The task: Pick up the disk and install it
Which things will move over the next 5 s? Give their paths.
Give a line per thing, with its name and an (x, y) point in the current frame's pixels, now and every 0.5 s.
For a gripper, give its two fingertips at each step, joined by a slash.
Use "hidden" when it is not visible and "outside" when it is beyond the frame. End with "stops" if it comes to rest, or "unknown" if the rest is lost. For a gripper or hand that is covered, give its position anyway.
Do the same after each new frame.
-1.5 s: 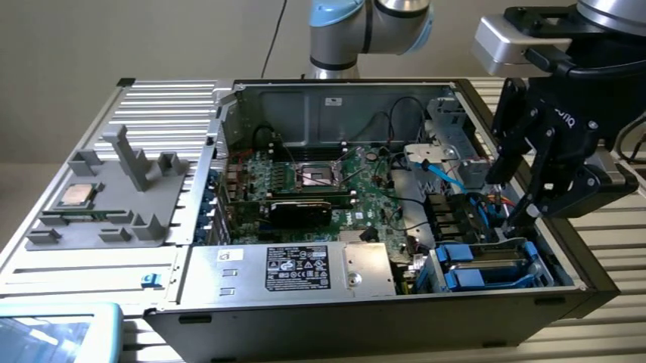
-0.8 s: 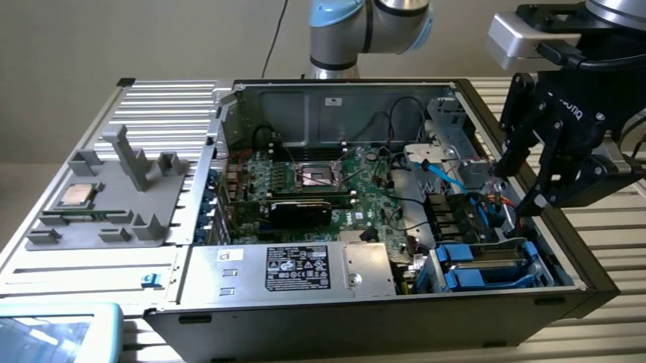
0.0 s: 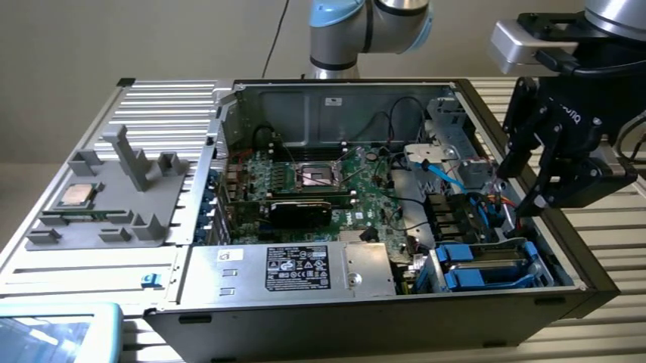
gripper: (508, 176)/(528, 210) (508, 178)/(525, 212) (508, 180)/(523, 214) (506, 181)/(520, 215) (503, 184)/(515, 216) (499, 186)/(509, 218) (493, 187)/(502, 219) (491, 187)/(499, 219) (489, 187)/(497, 218) (488, 190)/(493, 211) (488, 192)/(492, 209)

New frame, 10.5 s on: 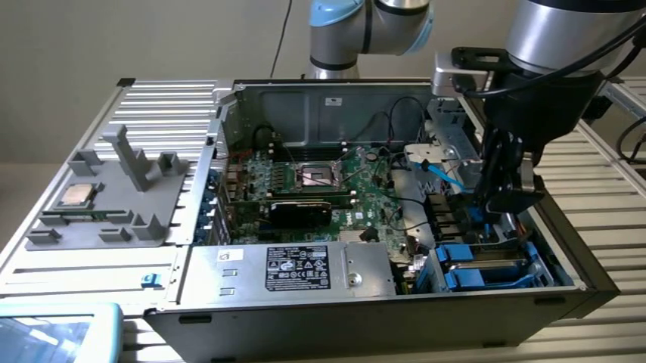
gripper: (484, 200)/(487, 217) (484, 201)/(487, 219) (484, 198)/(488, 221) (488, 191)/(494, 218) (495, 181)/(501, 208) (503, 168)/(510, 195) (506, 168)/(513, 195) stops

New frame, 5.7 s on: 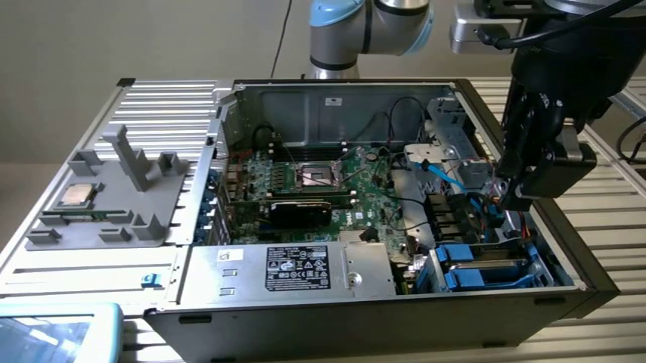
gripper: (507, 176)/(516, 205) (505, 175)/(516, 204) (506, 181)/(519, 211) (508, 191)/(521, 223) (509, 199)/(522, 233) (510, 206)/(523, 241) (511, 207)/(526, 243) (512, 209)/(530, 244) (514, 211)/(533, 246) (516, 214)/(536, 248) (515, 217)/(537, 251)

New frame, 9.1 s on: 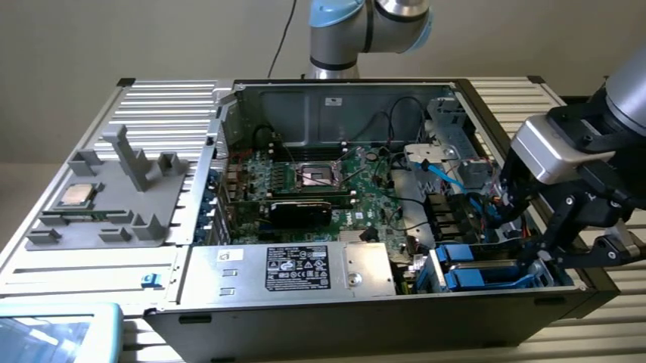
gripper: (506, 220)/(529, 254) (505, 219)/(527, 253) (503, 220)/(525, 254) (504, 223)/(525, 257) (504, 225)/(526, 260) (503, 225)/(524, 260) (501, 224)/(523, 259) (502, 225)/(521, 258) (504, 227)/(521, 254) (504, 228)/(520, 253) (509, 237)/(513, 244)

